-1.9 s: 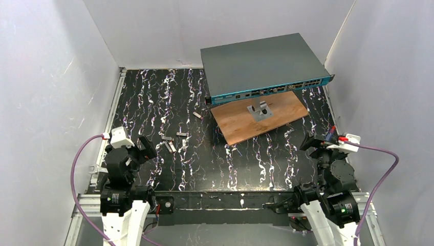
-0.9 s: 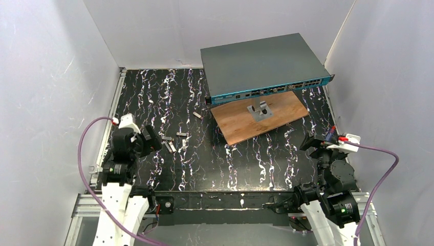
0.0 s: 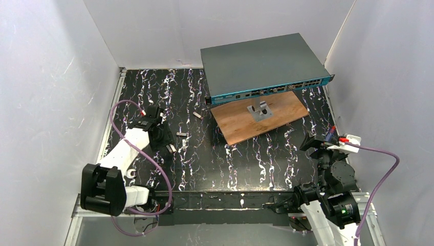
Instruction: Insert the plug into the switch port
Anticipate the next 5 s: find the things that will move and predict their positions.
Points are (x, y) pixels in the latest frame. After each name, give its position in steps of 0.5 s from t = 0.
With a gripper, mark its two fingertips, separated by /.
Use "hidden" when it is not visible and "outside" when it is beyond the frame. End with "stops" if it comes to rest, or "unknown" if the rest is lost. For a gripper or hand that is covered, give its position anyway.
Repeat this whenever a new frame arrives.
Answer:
left gripper: (171, 141)/(157, 147) (169, 145)/(158, 149) (170, 146)/(159, 151) (168, 150)/(158, 154) (166, 152)/(158, 157) (167, 152)/(160, 158) (165, 152)/(159, 159) (160, 148)/(153, 160) (167, 144)/(156, 156) stops

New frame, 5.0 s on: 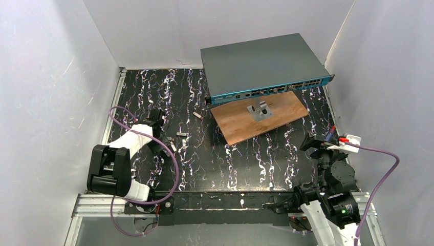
small silver plug: (166, 152) (163, 153) (158, 148) (162, 152) (174, 151) (181, 149) (183, 150) (184, 150) (185, 151) (185, 151) (192, 148)
left gripper: (169, 143)/(155, 155) (166, 145)/(155, 152) (161, 141)/(152, 149) (165, 145)/(158, 152) (177, 146)/(170, 153) (183, 146)/(178, 151) (185, 146)/(179, 152) (185, 147)/(181, 152) (186, 148)/(182, 153) (186, 148)/(182, 153) (184, 135)/(171, 147)
right gripper: (307, 135)/(323, 138) (312, 132)/(327, 137) (303, 129)/(319, 131) (283, 126)/(297, 124) (264, 134)/(279, 124) (250, 142)/(263, 130) (216, 166)/(225, 153) (202, 161)/(209, 152) (189, 156)/(194, 150) (185, 154)/(189, 149) (192, 152)/(196, 149)

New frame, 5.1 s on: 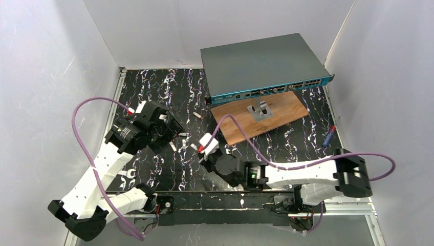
small silver plug: (195, 147) (232, 141) (242, 119) (245, 101) (259, 95) (258, 97) stops
left gripper: (182, 130)/(167, 145) (183, 127)/(170, 136) (188, 122)/(175, 129) (192, 116)/(181, 121) (197, 112)/(188, 115) (201, 108)/(194, 112) (206, 106)/(198, 112) (212, 106)/(201, 113) (213, 104)/(204, 110) stops
right gripper: (195, 152)/(199, 149) (232, 145)/(237, 143) (241, 123)/(246, 121) (244, 105)/(249, 104) (257, 98)/(261, 97) (257, 101)/(261, 99) stops

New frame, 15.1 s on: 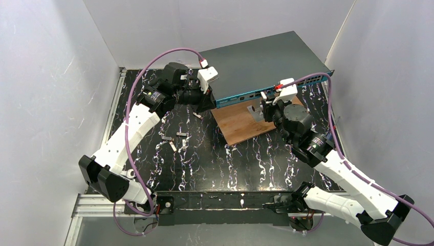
small silver plug: (263, 96) (263, 96) (264, 96) (264, 96) (264, 95) (265, 95) (270, 96) (273, 97) (272, 96) stops
right gripper: (262, 101)/(267, 99) (263, 101)/(267, 99) (263, 101)/(267, 99) (263, 100)/(268, 98) (264, 100)/(269, 98) (265, 100)/(269, 98) (269, 101)/(274, 99) (272, 102)/(277, 100) (272, 100)/(276, 99) (271, 98)/(275, 97) (270, 97)/(274, 96)

